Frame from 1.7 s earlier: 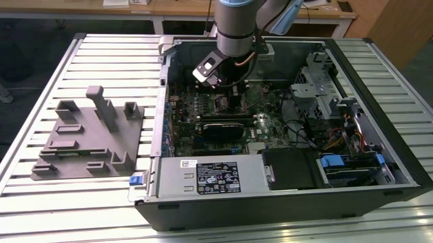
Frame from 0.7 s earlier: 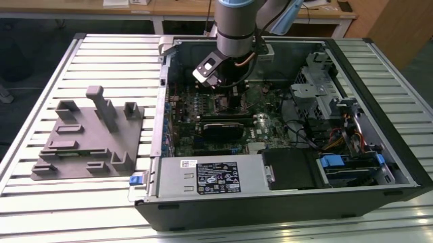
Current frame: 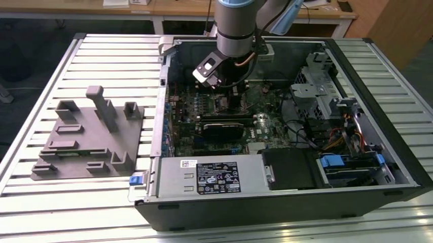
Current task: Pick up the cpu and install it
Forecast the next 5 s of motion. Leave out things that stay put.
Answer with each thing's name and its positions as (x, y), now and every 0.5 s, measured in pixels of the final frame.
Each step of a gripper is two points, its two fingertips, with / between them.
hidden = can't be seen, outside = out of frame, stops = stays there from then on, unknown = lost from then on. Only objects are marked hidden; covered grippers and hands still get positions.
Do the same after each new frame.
gripper: (230, 114)/(228, 100) (231, 111)/(228, 98) (231, 108)/(229, 99) (230, 105)/(230, 102) (230, 102)/(230, 102) (230, 102)/(230, 102) (230, 102)/(230, 102) (230, 101)/(230, 101) (230, 99)/(230, 99) stops

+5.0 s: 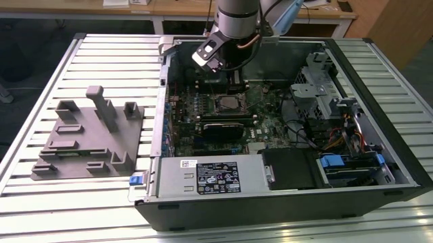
gripper: (231, 97)/(231, 97) (231, 96)/(231, 96) (231, 96)/(231, 96) (231, 94)/(231, 94) (231, 93)/(231, 93) (232, 90)/(231, 90) (232, 87)/(232, 87) (232, 86)/(232, 85) (233, 86)/(233, 85) (239, 86)/(239, 85) (240, 86)/(240, 86)

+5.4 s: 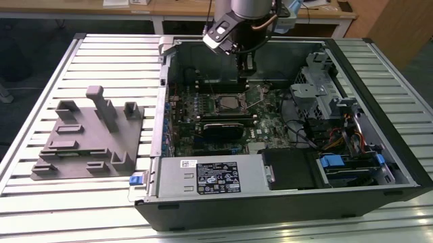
gripper: (241, 87)/(241, 87) (247, 87)/(247, 87) (251, 87)/(251, 87) (253, 88)/(253, 87) (256, 89)/(256, 88) (259, 89)/(258, 89) (260, 89)/(260, 89) (264, 89)/(264, 89) (267, 89)/(267, 89) (268, 91)/(268, 90) (269, 92)/(269, 92)

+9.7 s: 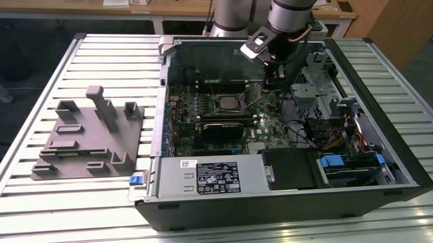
metal CPU socket load plate: (252, 96) (250, 95) (248, 94) (246, 94) (244, 93) (241, 93) (230, 103) stops
gripper: (265, 92)/(265, 92) (265, 94)/(264, 94) (261, 94)/(261, 94) (255, 94)/(255, 94) (251, 94)/(251, 94) (248, 95)/(248, 94) (246, 95)/(246, 95) (244, 96)/(244, 95) (239, 96)/(239, 96) (232, 97)/(232, 97) (228, 99)/(228, 99)

